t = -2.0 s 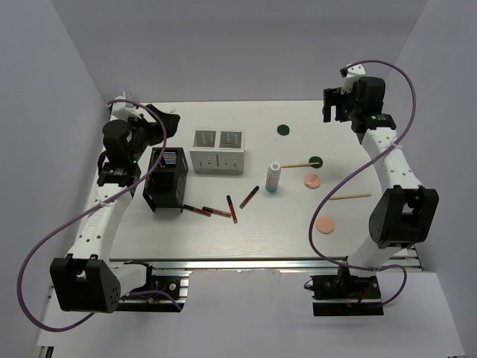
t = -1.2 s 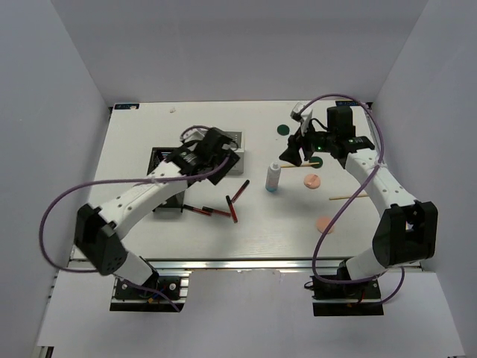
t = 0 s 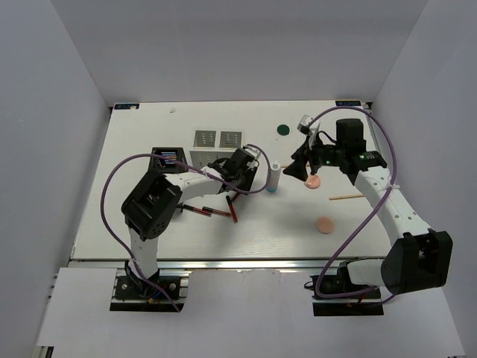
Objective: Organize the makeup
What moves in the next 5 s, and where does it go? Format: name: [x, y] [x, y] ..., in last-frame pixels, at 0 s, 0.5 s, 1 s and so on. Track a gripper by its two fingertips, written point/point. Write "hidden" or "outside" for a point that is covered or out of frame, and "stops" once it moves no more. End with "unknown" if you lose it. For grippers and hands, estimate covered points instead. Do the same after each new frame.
red lip gloss with black cap: [232, 209] [232, 209] [232, 209] [232, 209] [232, 209] [232, 209] [232, 209] [232, 209] [238, 208] [202, 161] [161, 148]
robot's left gripper: [239, 185]/[247, 189] [243, 188]/[245, 189] [238, 158]/[241, 158] [156, 141]/[158, 140] [159, 144]/[162, 144] [152, 145]/[164, 140] [141, 165]/[155, 153] [145, 192]/[158, 179] [148, 200]/[159, 186] [155, 209]/[162, 194] [156, 215]/[163, 199]
robot's right gripper: [283, 171]/[291, 157] [286, 173]/[294, 159] [287, 173]/[295, 159] [285, 177]/[292, 162] [278, 191]/[282, 174] [245, 198]/[253, 182] [226, 202]/[236, 196] [226, 204]/[233, 199] [232, 202]/[234, 201] [190, 150]/[191, 148] [153, 143]/[154, 141]

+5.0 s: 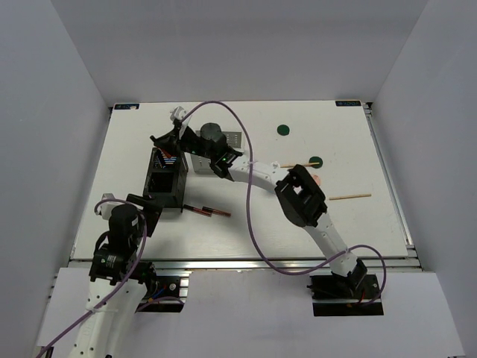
red lip gloss with black cap: [161, 147] [162, 162] hidden hidden hidden hidden hidden hidden hidden hidden hidden
orange-red lip gloss with black cap: [217, 212] [217, 212] [217, 212] [214, 211] [213, 208] [221, 199] [189, 159] [165, 144] [161, 145] [163, 160] hidden
robot's left gripper: [156, 214]/[163, 199] [157, 215]/[163, 202] [162, 208]/[164, 204] [161, 212]/[166, 203] [161, 213]/[167, 204] [161, 214]/[166, 206] [161, 215]/[167, 206] [162, 214]/[168, 206] [165, 212]/[170, 203] [164, 212]/[170, 203] [164, 207]/[170, 198]
robot's right gripper: [155, 142]/[156, 140] [154, 153]/[160, 142] [199, 183]/[199, 170] [223, 221]/[225, 207] [215, 217]/[218, 204] [217, 206]/[217, 204] [183, 141]/[184, 139] [162, 141]/[164, 139] [158, 141]/[160, 139] [158, 152]/[162, 146] [173, 154]/[177, 145]

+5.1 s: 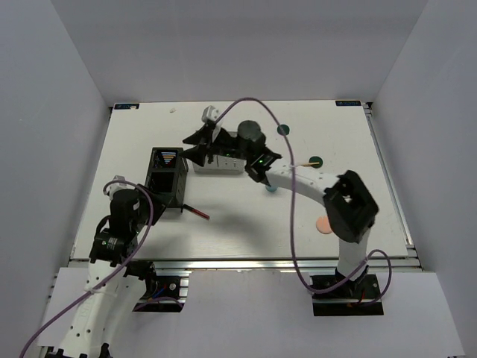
red lip gloss with black cap: [196, 212] [196, 212] hidden hidden [196, 212] hidden hidden hidden hidden [167, 153] [170, 159]
robot's left gripper: [163, 205]/[170, 196] [166, 195]/[175, 185] [200, 208]/[214, 202] [200, 211]/[215, 204] [196, 207]/[208, 200] [192, 214]/[201, 209] [195, 212]/[200, 209] [213, 214]/[215, 213] [218, 173]/[220, 171] [174, 153]/[174, 151] [175, 162]/[174, 160]
robot's right gripper: [179, 152]/[183, 140] [234, 163]/[240, 148] [282, 188]/[291, 173] [300, 188]/[311, 177] [297, 193]/[307, 184] stops

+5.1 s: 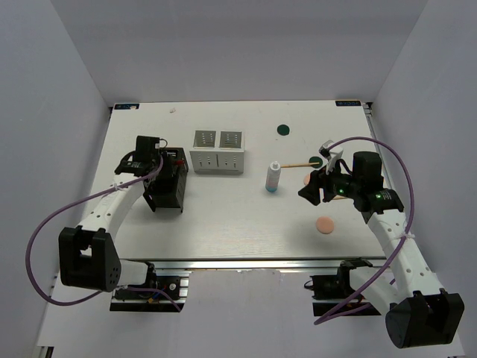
peach powder puff with ribbon: [312, 181] [312, 181] [312, 181] [312, 181] [310, 181] [298, 164] [240, 161] [171, 178] hidden hidden hidden
robot's left gripper: [175, 165]/[175, 162] [177, 157]/[176, 155] [193, 142]/[201, 132] [203, 172]/[217, 170] [188, 173]/[203, 170] [184, 175]/[198, 171] [176, 171]/[191, 167] [153, 163]/[167, 159] [150, 168]/[163, 164] [165, 163]/[173, 161] [186, 162]/[196, 160]
robot's right gripper: [298, 192]/[310, 183] [304, 187]/[314, 180] [318, 188]/[329, 186] [316, 178]/[326, 180] [314, 181]/[317, 181] [310, 170]/[310, 170] [234, 147]/[234, 147] [166, 174]/[166, 174] [164, 170]/[167, 167] [168, 161]/[171, 157] [277, 106]/[288, 104]

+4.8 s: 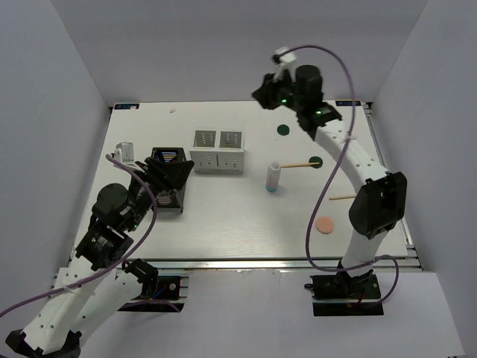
dark green round puff: [283, 130] [283, 130] [283, 130] [284, 129] [285, 129] [285, 130] [285, 131] [285, 131] [285, 130] [284, 126] [237, 110]
robot's left gripper: [183, 162]/[192, 160] [190, 162]/[201, 159] [192, 162]/[203, 159] [193, 163]/[205, 160] [194, 164]/[205, 160] [193, 163]/[204, 160] [190, 163]/[201, 160] [191, 163]/[202, 160] [190, 164]/[201, 160] [189, 165]/[200, 162] [175, 163]/[186, 160]
robot's right gripper: [250, 96]/[255, 93] [275, 124]/[285, 122] [279, 120]/[289, 118] [281, 128]/[290, 125] [283, 127]/[285, 126] [284, 126]/[284, 126] [278, 116]/[290, 112] [279, 131]/[293, 125] [282, 132]/[289, 129] [284, 131]/[284, 131] [244, 101]/[244, 101]

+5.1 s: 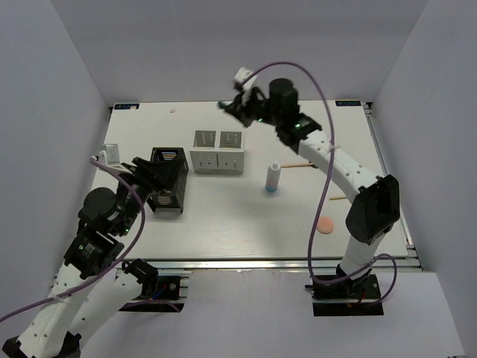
plain peach powder puff: [325, 225] hidden hidden hidden hidden [325, 225] [325, 225] [325, 225] [330, 228] [328, 229] [295, 214]
robot's left gripper: [171, 161]/[182, 158] [155, 156]/[165, 155] [152, 160]/[161, 159] [153, 162]/[163, 160] [169, 157]/[169, 157] [249, 158]/[262, 158] [306, 185]/[318, 190] [317, 220]/[332, 227] [317, 218]/[330, 226] [328, 229]/[328, 229] [287, 226]/[287, 226]
robot's right gripper: [225, 109]/[225, 109] [172, 187]/[172, 187] [159, 188]/[159, 188] [158, 190]/[165, 175] [171, 152]/[171, 152] [342, 120]/[356, 118] [349, 166]/[355, 167] [347, 153]/[354, 153] [348, 154]/[355, 155] [348, 154]/[355, 155] [344, 162]/[351, 161]

